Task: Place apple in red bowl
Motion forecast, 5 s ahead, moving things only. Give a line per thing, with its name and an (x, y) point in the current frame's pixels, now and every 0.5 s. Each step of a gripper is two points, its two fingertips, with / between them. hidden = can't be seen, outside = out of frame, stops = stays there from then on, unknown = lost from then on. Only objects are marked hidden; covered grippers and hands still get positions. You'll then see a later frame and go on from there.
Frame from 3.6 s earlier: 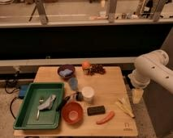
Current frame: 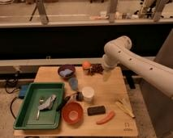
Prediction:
orange-red apple: (86, 65) (86, 65) (86, 65) (86, 65) (86, 65) (86, 65) (86, 65) (86, 65) (86, 65) (84, 67) (81, 70)
robot's right gripper: (104, 81)/(100, 64) (101, 79)/(97, 62) (98, 77)/(94, 61) (96, 76)/(94, 60) (96, 74)/(95, 59) (93, 72)/(94, 58) (90, 71)/(92, 58) (86, 72)/(89, 59) (85, 69)/(86, 62) (85, 65)/(85, 64) (86, 62)/(86, 61)

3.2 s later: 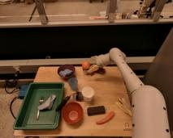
orange-red apple: (86, 65) (86, 65) (85, 65) (83, 68) (80, 71) (78, 74) (75, 77) (75, 81) (75, 86) (74, 91) (75, 101)
robot's right gripper: (89, 72)/(91, 59) (85, 71)/(88, 59) (85, 68)/(86, 63) (85, 62)/(85, 61) (86, 65)/(86, 64) (81, 73)/(81, 72) (74, 77)/(74, 76) (74, 78)/(74, 77) (75, 85)/(75, 83) (74, 90)/(73, 88) (75, 100)/(74, 99)

